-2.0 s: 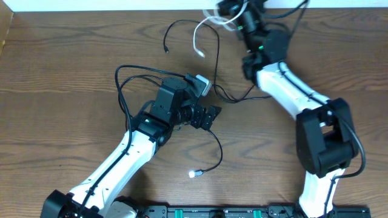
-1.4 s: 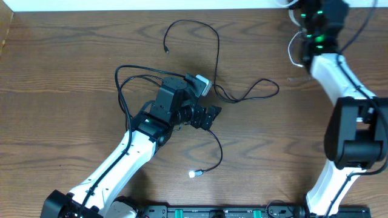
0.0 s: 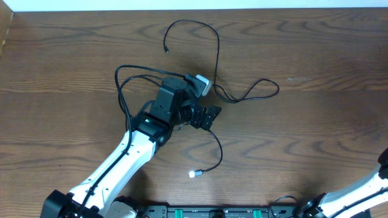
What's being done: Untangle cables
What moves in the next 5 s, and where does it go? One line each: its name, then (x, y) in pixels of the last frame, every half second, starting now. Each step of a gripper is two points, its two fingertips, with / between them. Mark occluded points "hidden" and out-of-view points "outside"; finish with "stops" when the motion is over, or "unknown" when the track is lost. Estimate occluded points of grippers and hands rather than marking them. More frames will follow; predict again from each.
robot's right gripper: outside outside outside outside (342, 72)/(355, 90) (334, 94)/(358, 111) (342, 90)/(366, 107) (356, 75)/(378, 93) outside outside outside

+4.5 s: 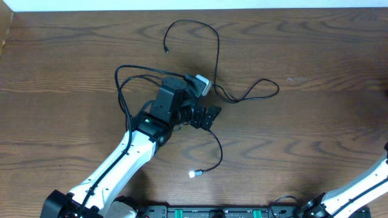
short black cable: (193, 128) (193, 128) (193, 128) (193, 128) (193, 128) (193, 128) (193, 128) (193, 128) (191, 122) (202, 87) (253, 56)
robot's left gripper: (200, 96)/(221, 110) (200, 96)/(221, 110) (200, 96)/(221, 110) (193, 94)/(216, 107) (148, 79)/(176, 85) (118, 92)/(148, 92) (113, 94)/(143, 93) stops
robot's right gripper: outside outside (340, 38)/(370, 43) (272, 61)/(296, 49) (238, 81)/(256, 63) (207, 104)/(216, 79) (191, 126)/(188, 96) (183, 128)/(179, 111) (174, 114)/(174, 114) (200, 63)/(200, 63) outside

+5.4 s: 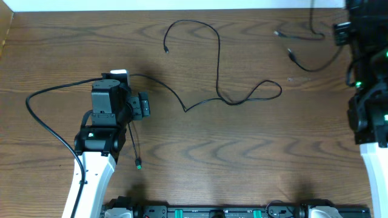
short black cable: (312, 44) (324, 54) (335, 64) (342, 70) (341, 69) (337, 68) (338, 67) (341, 67) (341, 67) (344, 67) (350, 69)
robot's right gripper: outside outside outside (373, 44)/outside (366, 44)/outside (357, 34)/(383, 38) (315, 57)/(339, 65) (292, 61)/(318, 71) (283, 71)/(305, 87) (291, 67)/(313, 83) (324, 73)/(344, 92)

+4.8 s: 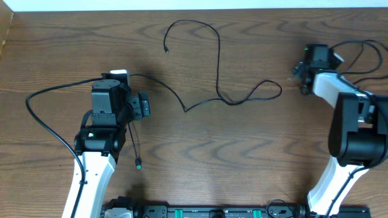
short black cable: (347, 67) (354, 72) (361, 78) (367, 84) stops
long black cable: (203, 85) (203, 85) (203, 85) (203, 85) (203, 85) (203, 85) (202, 88) (202, 88) (202, 87) (202, 87) (200, 78)
robot's right gripper: (307, 69)/(327, 87) (350, 79)/(368, 100) (366, 83)/(382, 107) (373, 60)/outside (302, 48)/(332, 47) (235, 94)/(249, 76) (225, 114)/(231, 94) (236, 110)/(243, 89) (235, 118)/(235, 95) (225, 114)/(226, 92) (222, 102)/(223, 98)

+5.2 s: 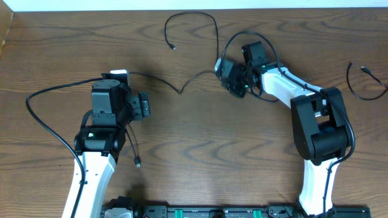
long black cable: (199, 74) (240, 65) (282, 55) (292, 52) (274, 54) (250, 51) stops
robot's right gripper: (224, 84)/(224, 84) (258, 54)/(258, 54) (331, 61)/(331, 61) (329, 69)/(337, 75) (294, 59)/(300, 67) (269, 31)/(273, 41) (279, 46)/(285, 56) (252, 62)/(262, 67) (247, 66)/(260, 70) (261, 56)/(279, 57) (212, 70)/(230, 63)

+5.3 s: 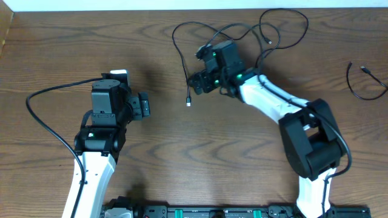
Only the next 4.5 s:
long black cable: (250, 52) (250, 52) (253, 52) (264, 51) (279, 50) (283, 51) stops
robot's right gripper: (188, 81)/(206, 71) (183, 90)/(193, 84) (211, 90)/(211, 90) (274, 72)/(274, 72) (326, 60)/(326, 60) (303, 67)/(329, 71) (280, 78)/(306, 82) (255, 91)/(279, 89) (256, 108)/(278, 105) (263, 112)/(279, 109)

